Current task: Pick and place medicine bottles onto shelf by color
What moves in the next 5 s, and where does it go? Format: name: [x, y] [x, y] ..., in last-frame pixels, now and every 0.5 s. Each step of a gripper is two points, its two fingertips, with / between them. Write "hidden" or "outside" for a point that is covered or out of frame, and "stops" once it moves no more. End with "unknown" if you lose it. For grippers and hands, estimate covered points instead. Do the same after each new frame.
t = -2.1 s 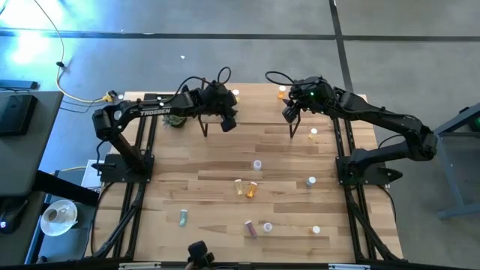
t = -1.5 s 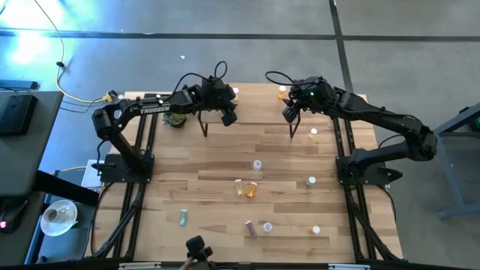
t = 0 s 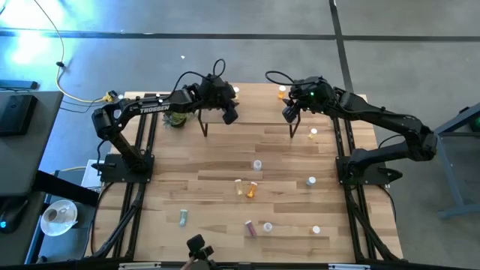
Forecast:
robot's left gripper: [235, 98]/[238, 104] [237, 102]/[239, 108] [228, 103]/[230, 110] [225, 127]/[227, 134] [226, 142]/[227, 149] [227, 144]/[228, 152] [227, 144]/[228, 152] [227, 144]/[228, 151] [227, 143]/[228, 150] [227, 143]/[228, 150] [223, 145]/[224, 151]
robot's right gripper: [283, 100]/[288, 94] [283, 100]/[288, 94] [286, 115]/[290, 109] [293, 141]/[297, 134] [301, 163]/[305, 157] [307, 174]/[313, 170] [307, 178]/[313, 174] [307, 179]/[313, 175] [307, 182]/[313, 178] [308, 183]/[312, 181] [295, 178]/[298, 175]

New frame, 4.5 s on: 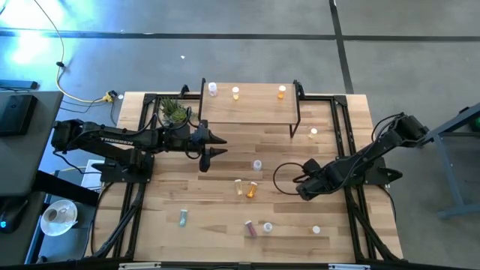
blue medicine bottle: hidden hidden hidden [280, 97] [282, 71] hidden hidden hidden hidden hidden hidden
robot's left gripper: [227, 143]/[228, 150] [223, 145]/[224, 151] [215, 143]/[217, 150] stops
robot's right gripper: [308, 183]/[312, 181] [295, 178]/[298, 175] [278, 142]/[281, 139] [282, 94]/[285, 91] [285, 66]/[289, 64] [269, 84]/[272, 81] [259, 98]/[261, 94] [258, 99]/[260, 95] [257, 98]/[259, 93] [258, 96]/[261, 91] [257, 92]/[260, 86]

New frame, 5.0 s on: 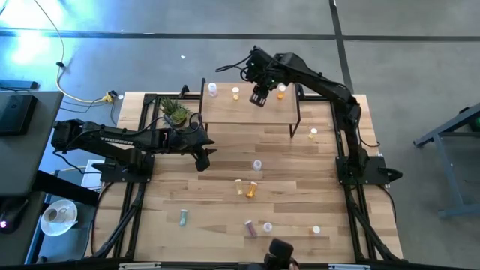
robot's right gripper: [257, 92]/[260, 86] [262, 105]/[265, 99] [271, 126]/[273, 119] [279, 146]/[282, 140] [273, 160]/[276, 155] [272, 165]/[274, 160] [267, 170]/[270, 160] [260, 172]/[264, 161] [256, 171]/[260, 160] [255, 169]/[258, 162] [250, 167]/[252, 162]

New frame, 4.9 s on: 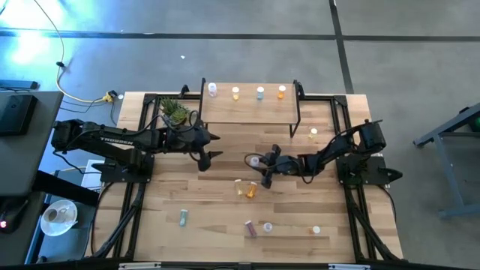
pale purple medicine bottle: [254, 163] [239, 163] [234, 160] [234, 157] [233, 157] [233, 157] [229, 150] [223, 138] [213, 121] [208, 107] [210, 105]
robot's left gripper: [220, 139]/[223, 152] [224, 141]/[226, 155] [231, 149]/[232, 163] [234, 151]/[234, 164] [234, 151]/[234, 162] [234, 153]/[234, 160] [234, 153]/[234, 160] [230, 143]/[232, 150] [214, 117]/[218, 122] [208, 104]/[212, 108] [210, 101]/[214, 105]
robot's right gripper: [252, 167]/[254, 162] [237, 167]/[239, 161] [233, 165]/[234, 159] [232, 163]/[234, 157] [232, 163]/[233, 157] [232, 163]/[234, 157] [232, 164]/[234, 156] [234, 160]/[237, 149] [242, 144]/[247, 132] [245, 138]/[250, 126] [245, 138]/[250, 126]

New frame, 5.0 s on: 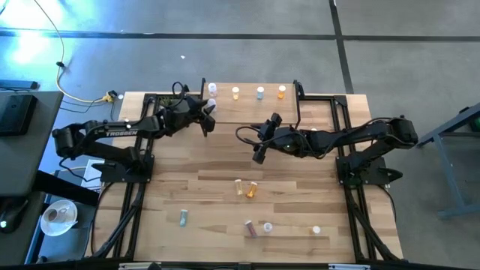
robot's left gripper: [210, 101]/[214, 105] [209, 100]/[215, 104] [209, 100]/[215, 104] [210, 100]/[215, 104] [208, 99]/[214, 103] [208, 99]/[214, 103] [208, 98]/[214, 103] [208, 98]/[215, 104] [207, 94]/[214, 101] [212, 104]/[217, 112] [219, 128]/[221, 139]
robot's right gripper: [245, 138]/[250, 126] [245, 138]/[250, 126] [245, 138]/[251, 126] [245, 138]/[251, 127] [245, 139]/[251, 127] [245, 139]/[251, 127] [245, 139]/[251, 127] [245, 139]/[251, 127] [247, 139]/[252, 127] [263, 133]/[270, 122] [290, 129]/[299, 120]

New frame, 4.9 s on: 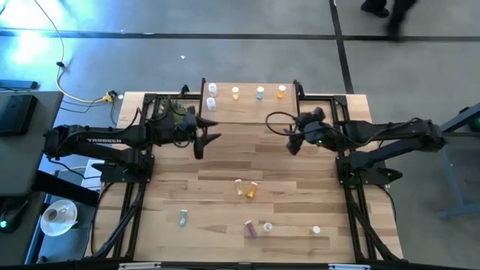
robot's left gripper: [219, 123]/[221, 134] [223, 143]/[224, 154] [224, 156]/[224, 167] [219, 162]/[219, 173] stops
robot's right gripper: [283, 129]/[291, 119] [303, 139]/[312, 133] [316, 139]/[328, 137] [320, 135]/[331, 135] [319, 132]/[330, 133] [316, 125]/[326, 127] [309, 127]/[320, 128] [309, 131]/[320, 132] [309, 132]/[319, 133] [313, 131]/[317, 131] [312, 128]/[317, 128]

